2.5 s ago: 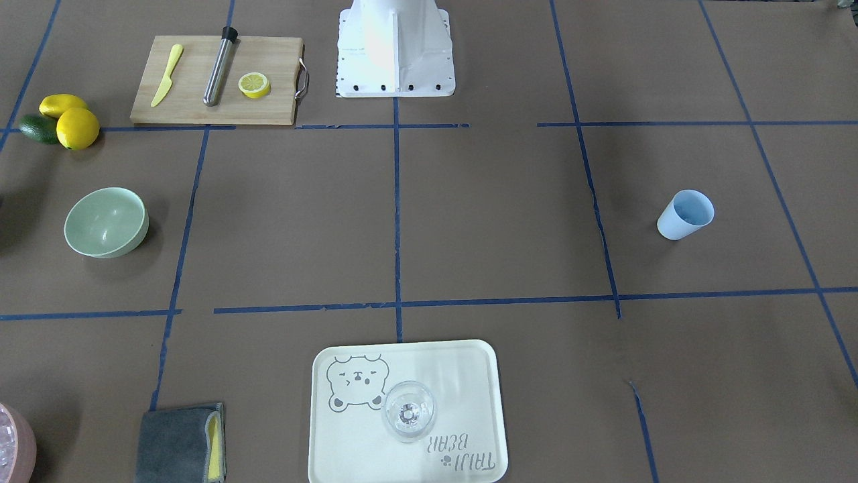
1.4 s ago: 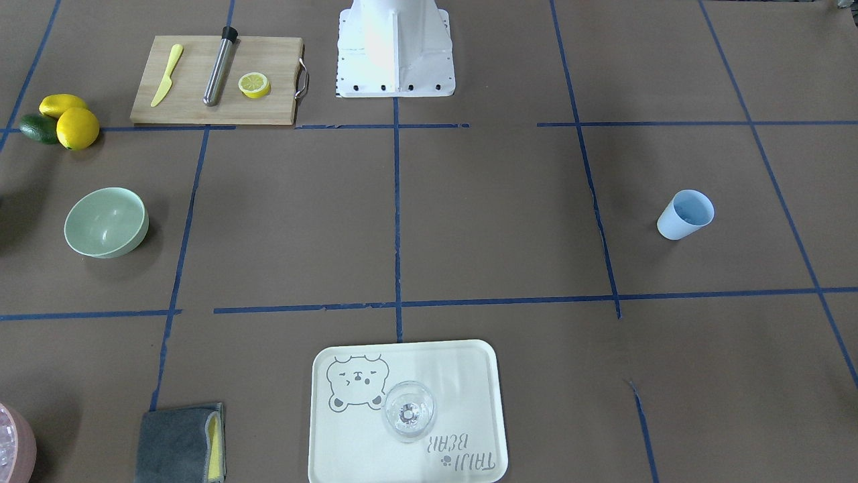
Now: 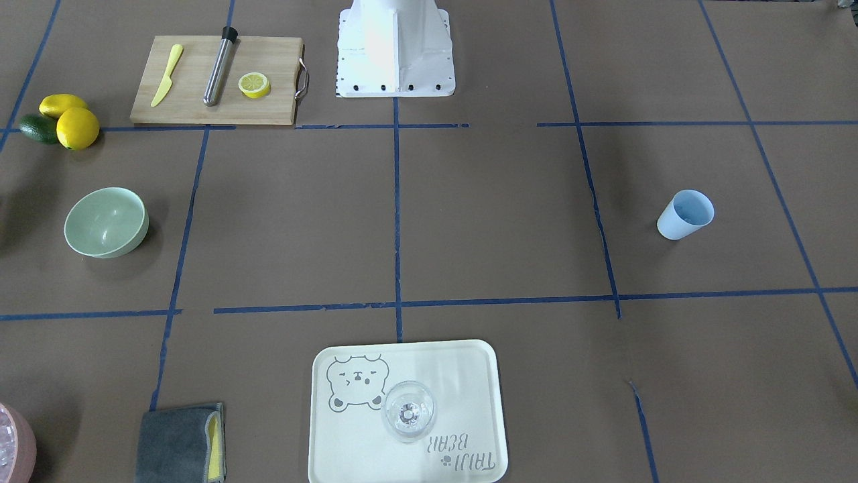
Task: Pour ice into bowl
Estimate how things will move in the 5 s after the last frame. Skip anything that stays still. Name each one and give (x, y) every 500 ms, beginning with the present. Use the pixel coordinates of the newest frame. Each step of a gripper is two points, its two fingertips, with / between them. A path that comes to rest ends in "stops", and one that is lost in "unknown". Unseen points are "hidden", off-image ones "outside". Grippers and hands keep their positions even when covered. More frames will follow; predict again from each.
green bowl: (106, 223) (106, 223) (106, 223) (106, 223) (111, 222) (145, 218) (180, 214) (312, 209) (381, 207) (405, 208) (403, 209)
robot's right gripper: outside outside (18, 200)/outside (93, 215)/(41, 224) (98, 225)/(60, 231) (95, 226)/(93, 226) (145, 224)/(143, 225) (278, 214)/(276, 215) (371, 212)/(368, 212) stops

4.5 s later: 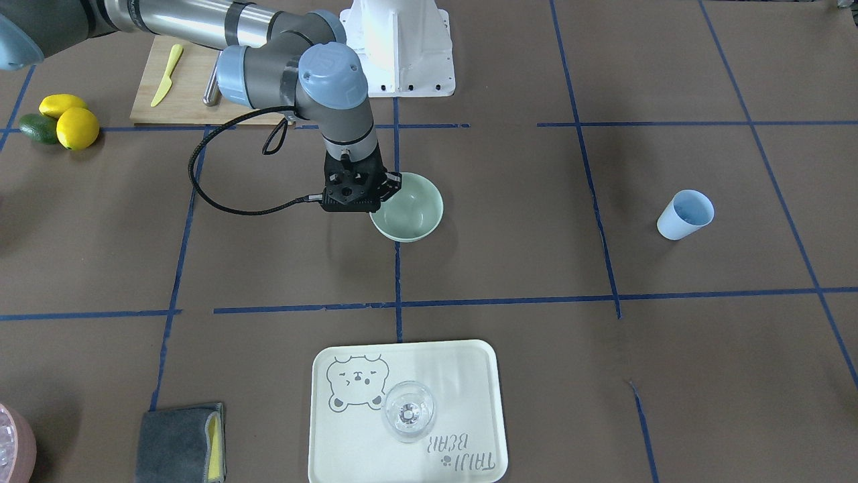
robot's left gripper: outside outside outside outside outside outside outside/(808, 202) (763, 220)/(733, 215) (723, 218)/(700, 215) (721, 218)/(695, 213) (741, 212)/(699, 205)
robot's right gripper: (373, 211)/(371, 211) (370, 213)/(367, 213) (375, 220)/(346, 221) (317, 256)/(262, 262) (142, 290)/(77, 308) outside outside outside stops

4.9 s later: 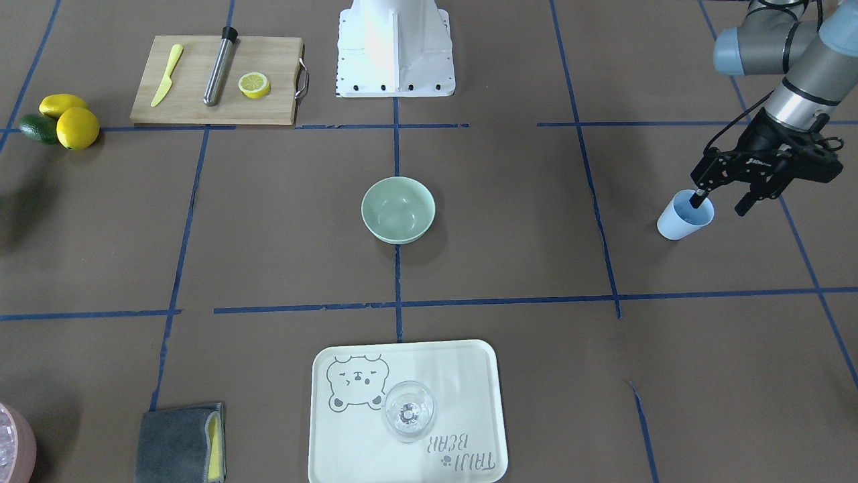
light blue cup: (685, 215) (685, 215) (685, 215) (685, 215) (685, 215) (685, 215) (685, 215) (685, 215) (683, 213) (675, 208) (660, 204)
robot's left gripper: (733, 213)/(692, 205) (791, 205)/(746, 199) (759, 207)/(714, 205) (736, 204)/(690, 205) (722, 213)/(679, 216) (716, 216)/(672, 220) (706, 220)/(662, 225) (706, 223)/(664, 228) (704, 224)/(664, 229) (695, 225)/(664, 227) (661, 215)/(626, 211)

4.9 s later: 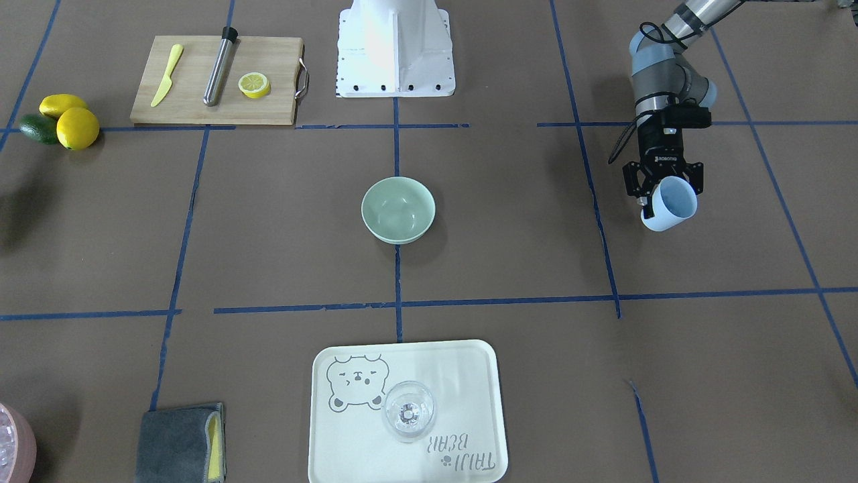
light blue cup: (669, 204) (595, 202) (522, 200) (466, 197) (463, 192) (460, 188) (457, 185) (453, 183) (449, 180) (450, 186) (453, 194)
ice cubes: hidden hidden hidden (465, 205) hidden hidden hidden hidden (397, 220) stops
robot's left gripper: (669, 215)/(634, 212) (594, 215)/(557, 206) (534, 220)/(497, 214) (479, 217)/(444, 218) (465, 207)/(442, 214) (463, 195)/(457, 208) (461, 191)/(467, 206) (449, 187)/(461, 201) (443, 186)/(457, 200) (450, 183)/(459, 199) (465, 194)/(457, 209)

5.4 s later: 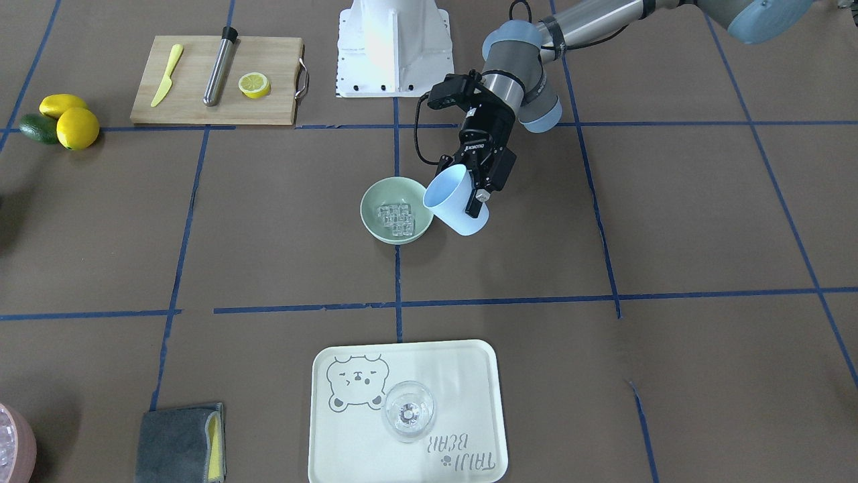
light blue cup: (456, 200) (518, 200) (586, 202) (658, 204) (719, 208) (723, 215) (712, 215) (703, 213) (695, 210) stops
robot's left gripper: (470, 216)/(443, 217) (517, 218)/(480, 204) (607, 229)/(570, 217) (713, 224)/(675, 219) (744, 227)/(706, 226) (742, 232)/(706, 231) (730, 232)/(696, 230) (719, 229)/(685, 227) (711, 226)/(678, 225) (707, 225)/(673, 223) (717, 220)/(671, 217)

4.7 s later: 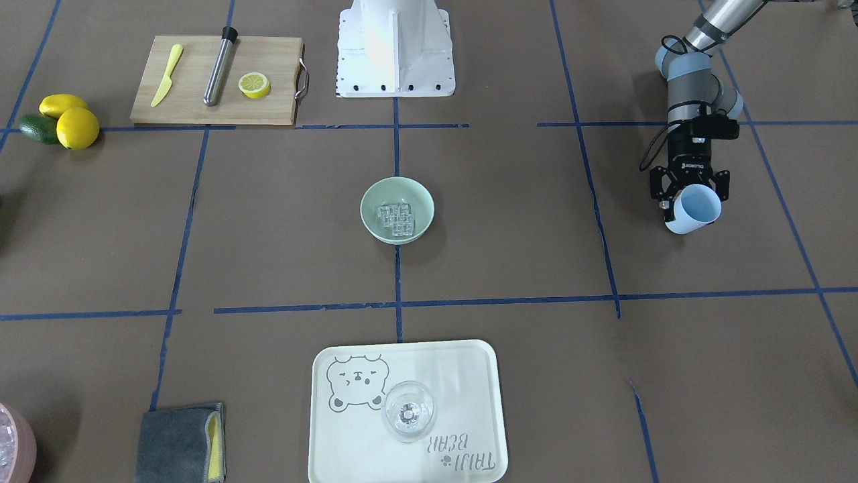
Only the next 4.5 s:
robot's left gripper: (711, 222)/(668, 220) (722, 217)/(676, 216) (729, 207)/(682, 206) (723, 210)/(671, 203) (774, 245)/(710, 233) outside/(805, 247) outside outside outside outside
robot's right gripper: outside outside outside outside outside outside outside outside outside (86, 219)/(28, 235)

